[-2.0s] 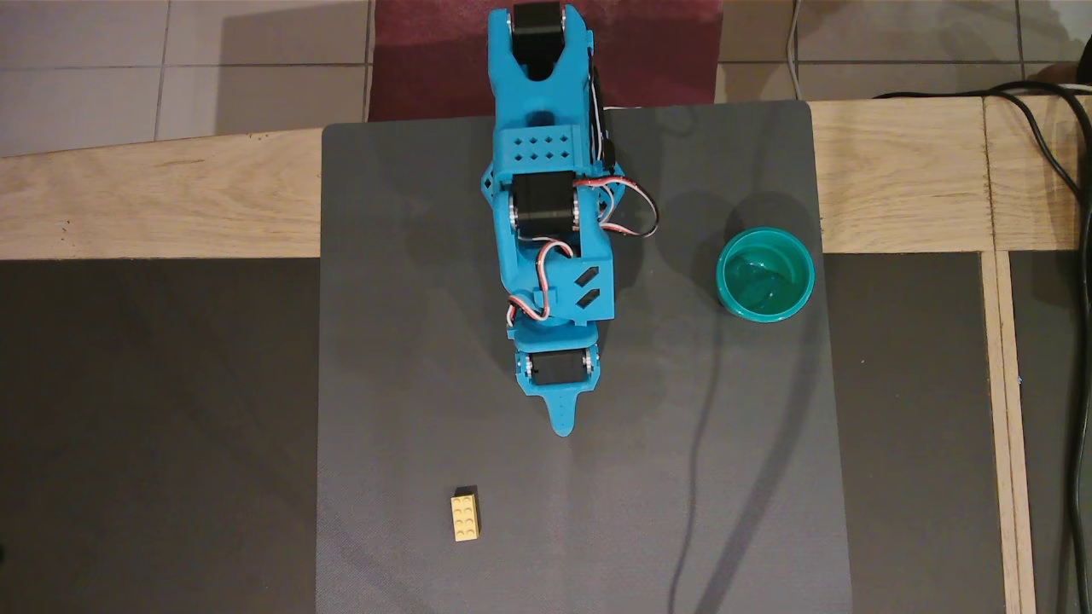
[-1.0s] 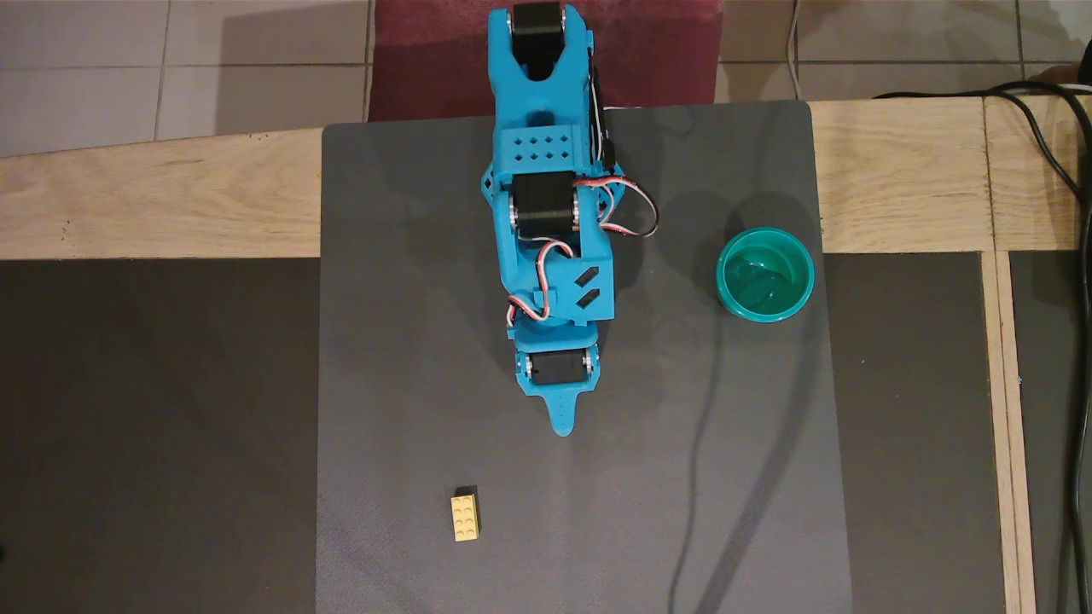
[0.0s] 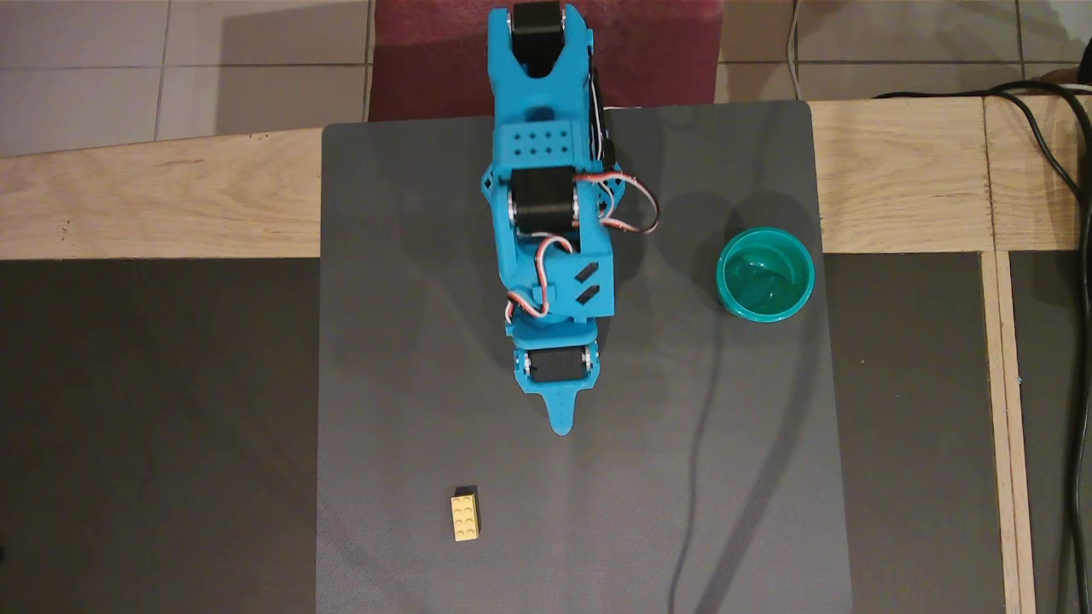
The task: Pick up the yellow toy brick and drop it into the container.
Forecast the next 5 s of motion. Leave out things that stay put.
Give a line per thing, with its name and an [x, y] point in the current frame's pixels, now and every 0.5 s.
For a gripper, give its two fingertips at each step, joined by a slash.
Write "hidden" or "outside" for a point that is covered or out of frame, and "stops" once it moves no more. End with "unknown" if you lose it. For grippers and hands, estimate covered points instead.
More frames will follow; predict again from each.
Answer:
blue robot gripper: [561, 432]/[560, 418] [561, 466]/[559, 451] [550, 524]/[544, 511] [500, 509]/[491, 501] [485, 502]/[470, 499] [478, 504]/[453, 502] [486, 505]/[441, 501] [489, 489]/[441, 488] [500, 492]/[453, 491] [500, 506]/[453, 505] [496, 510]/[451, 511]

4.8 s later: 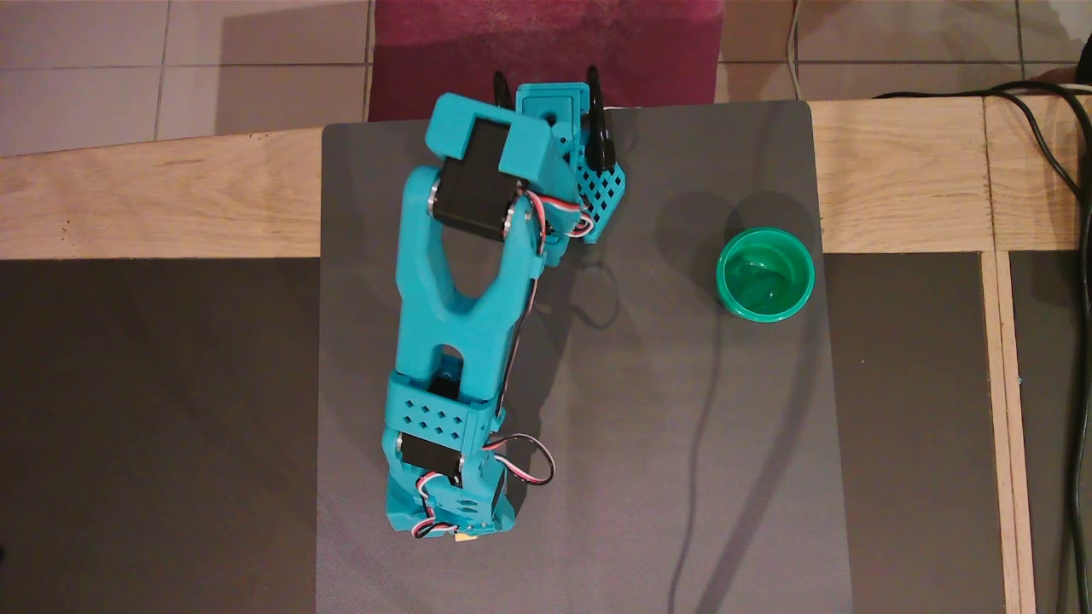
yellow toy brick: [464, 515] [464, 515] [464, 515] [488, 507] [605, 465] [723, 423] [773, 353] [779, 265] [781, 248] [763, 275] [751, 292]
blue robot gripper: [497, 510]/[452, 510] [495, 510]/[450, 512] [485, 509]/[450, 511] [502, 499]/[474, 501] [620, 454]/[589, 458] [739, 409]/[705, 415] [788, 339]/[755, 347] [791, 253]/[763, 262] [793, 236]/[766, 247] [803, 235]/[766, 252] [727, 358]/[705, 354]

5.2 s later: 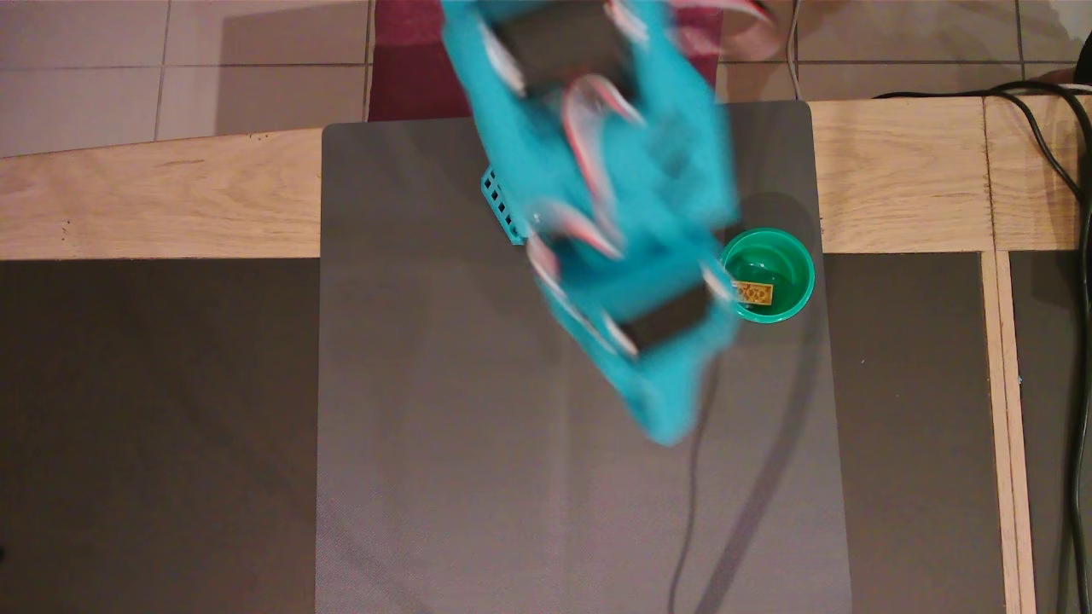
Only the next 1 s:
blue robot gripper: [672, 440]/[664, 420] [567, 420]/[566, 395] [554, 420]/[553, 404]

